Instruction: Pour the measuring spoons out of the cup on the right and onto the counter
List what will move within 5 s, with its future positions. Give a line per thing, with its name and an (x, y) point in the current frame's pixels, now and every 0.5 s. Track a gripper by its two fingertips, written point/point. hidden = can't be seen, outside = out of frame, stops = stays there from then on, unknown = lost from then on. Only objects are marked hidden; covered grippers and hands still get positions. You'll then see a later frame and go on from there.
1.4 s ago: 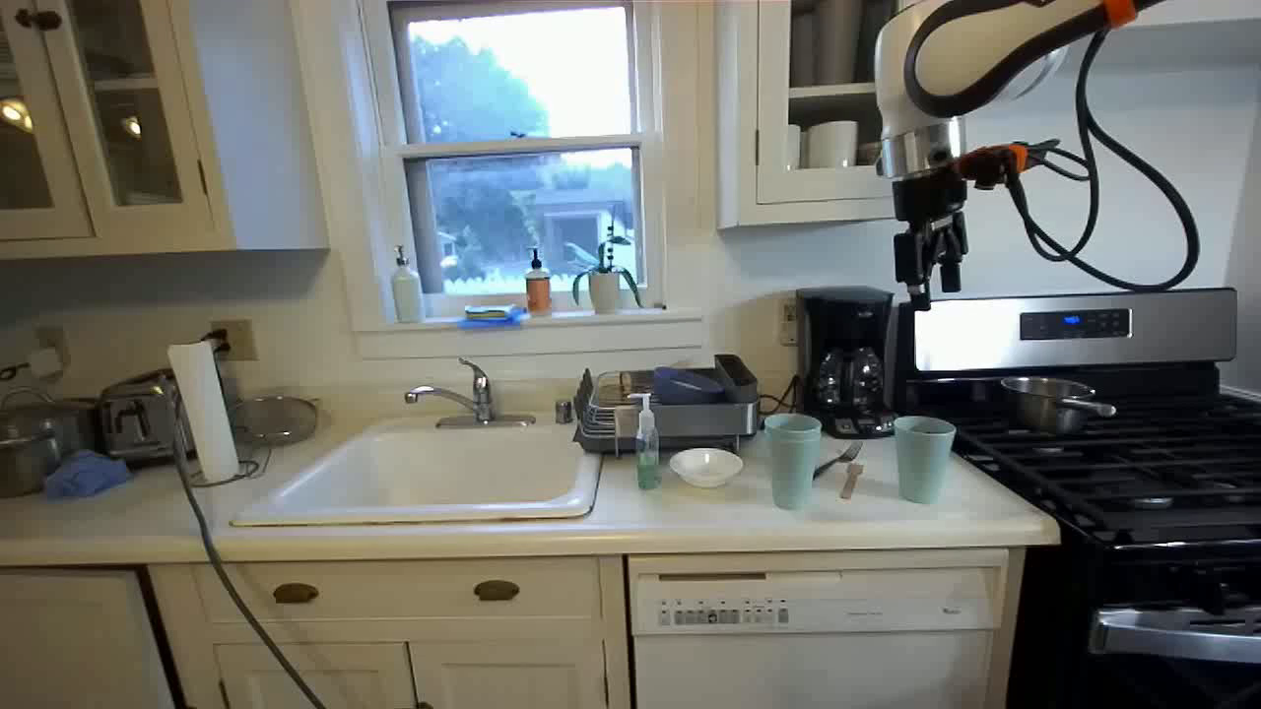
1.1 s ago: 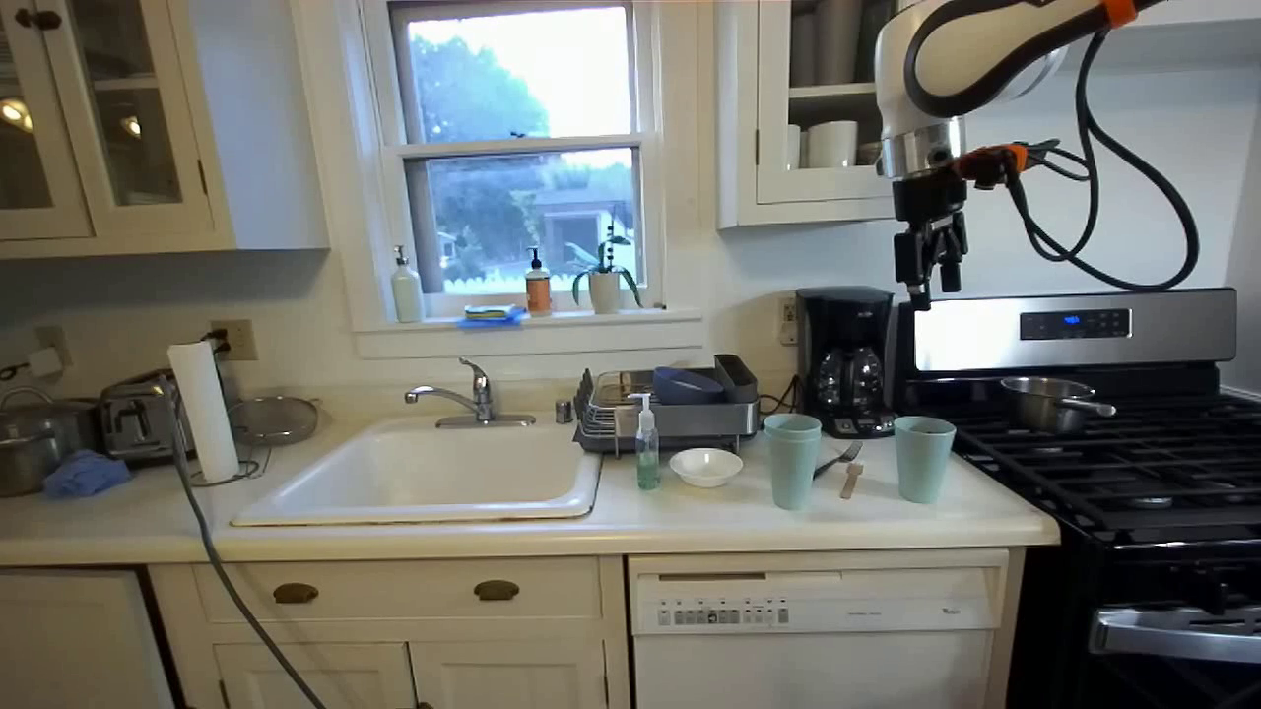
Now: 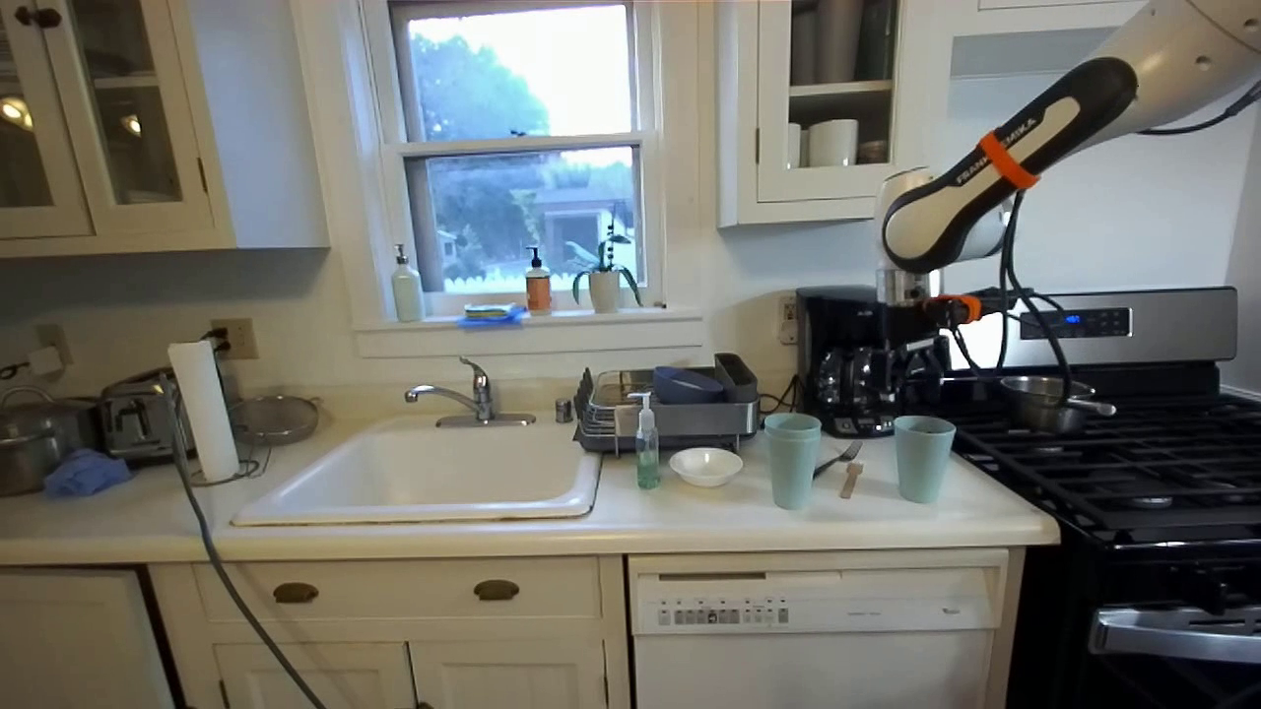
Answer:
mint green plastic cup: (922, 459) (923, 459) (924, 459) (920, 454) (894, 416) (872, 376) (826, 366) (821, 368) (804, 386) (796, 374) (791, 373)
gripper: (931, 401)/(894, 415) (920, 424)/(884, 437) (909, 437)/(892, 442) (902, 435)/(900, 436) (886, 385)/(884, 385) (873, 352)/(871, 351) (834, 346)/(833, 344) (831, 347)/(830, 345) (820, 368)/(820, 366) stops

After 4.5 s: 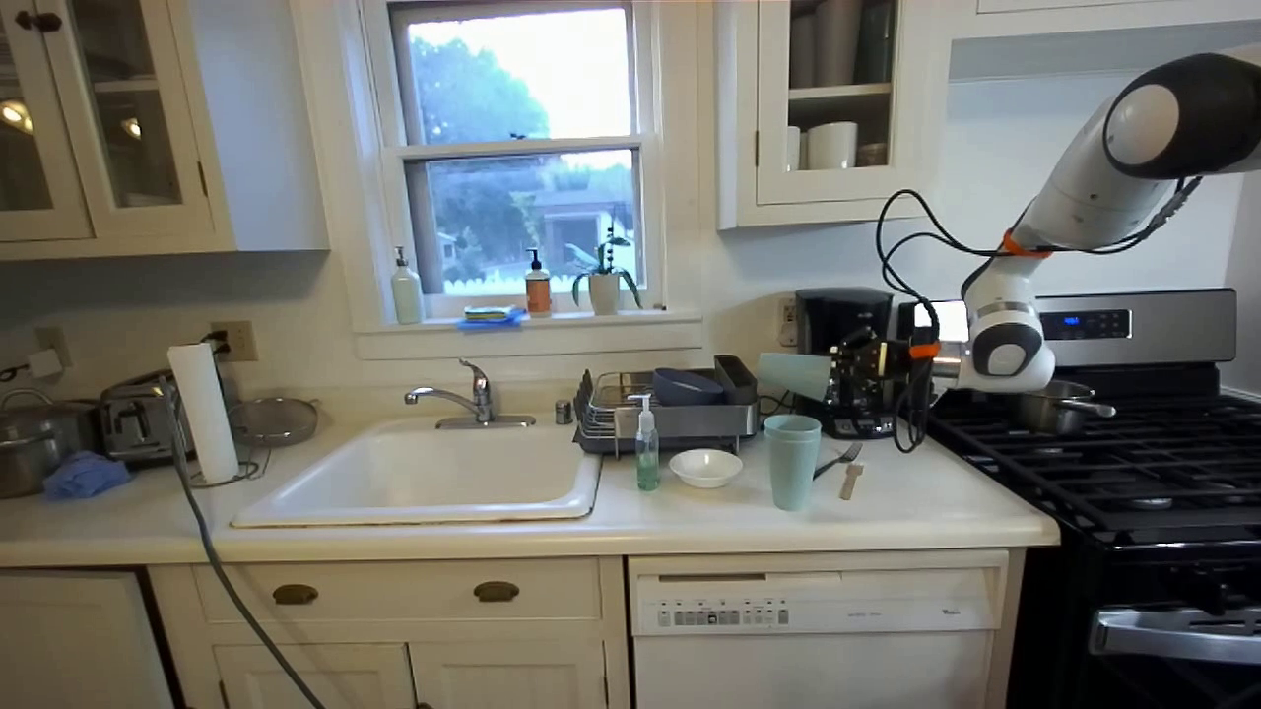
mint green plastic cup: (796, 374) (792, 373) (786, 382) (810, 381) (833, 381) (866, 391) (920, 417) (950, 429) (956, 441) (956, 453) (953, 455)
gripper: (815, 360)/(816, 358) (812, 363)/(813, 361) (808, 370)/(808, 368) (813, 358)/(813, 356) (833, 350)/(832, 349) (863, 362)/(862, 360) (907, 397)/(904, 397) (934, 403)/(932, 403) (934, 415)/(931, 415) (939, 427)/(923, 427) (932, 408)/(887, 406)

